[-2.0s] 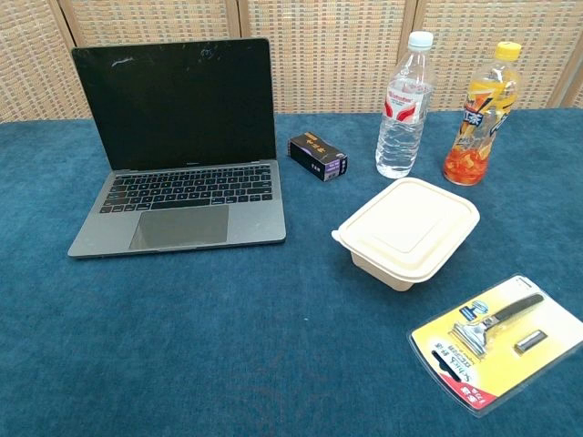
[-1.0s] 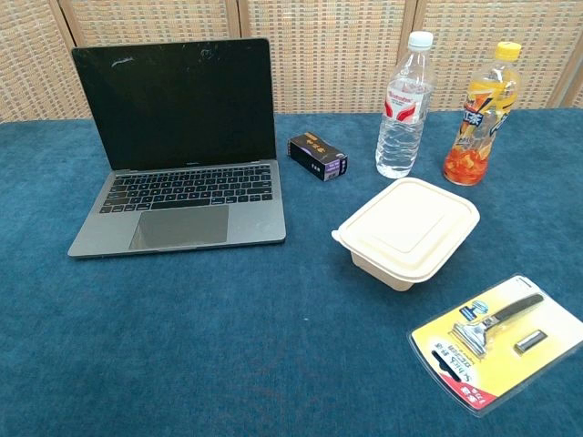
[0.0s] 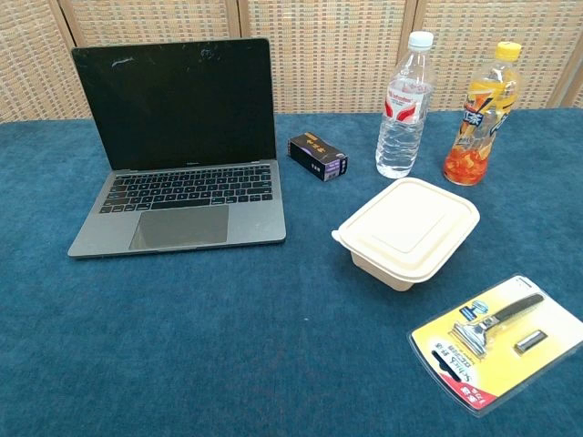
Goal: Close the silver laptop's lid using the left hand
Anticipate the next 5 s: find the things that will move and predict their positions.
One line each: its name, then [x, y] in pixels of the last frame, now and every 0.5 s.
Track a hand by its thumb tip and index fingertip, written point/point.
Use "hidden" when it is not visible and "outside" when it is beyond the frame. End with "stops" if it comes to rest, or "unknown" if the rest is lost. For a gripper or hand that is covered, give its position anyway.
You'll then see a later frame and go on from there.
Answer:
five-fingered robot hand: outside outside [85, 2]/[118, 0] [101, 11]/[139, 10] [114, 18]/[153, 17] [121, 29]/[155, 34] [121, 35]/[151, 45] [111, 33]/[143, 48] [105, 30]/[140, 51] [103, 28]/[139, 56] [100, 34]/[136, 65]

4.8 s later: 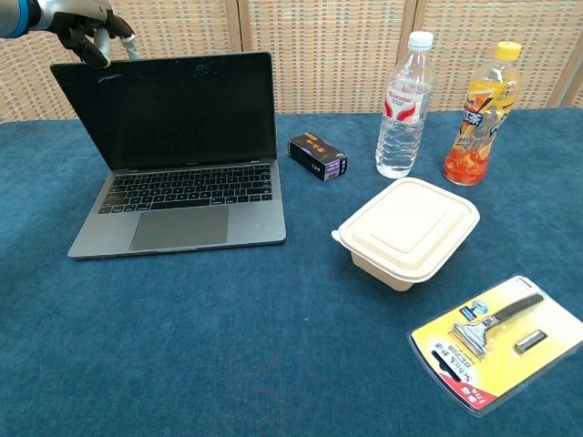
silver laptop: [178, 153] [177, 158] [177, 165] [177, 173] [177, 186] [178, 198] [179, 206] stops
five-fingered robot hand: [101, 31]/[137, 61] [99, 39]/[134, 71] [97, 53]/[135, 87] [100, 67]/[140, 104] [107, 92]/[144, 131] [118, 118]/[152, 157] [132, 140]/[162, 179] [147, 165]/[176, 204] [149, 180]/[177, 218] [147, 182]/[175, 219] [120, 173]/[146, 155]

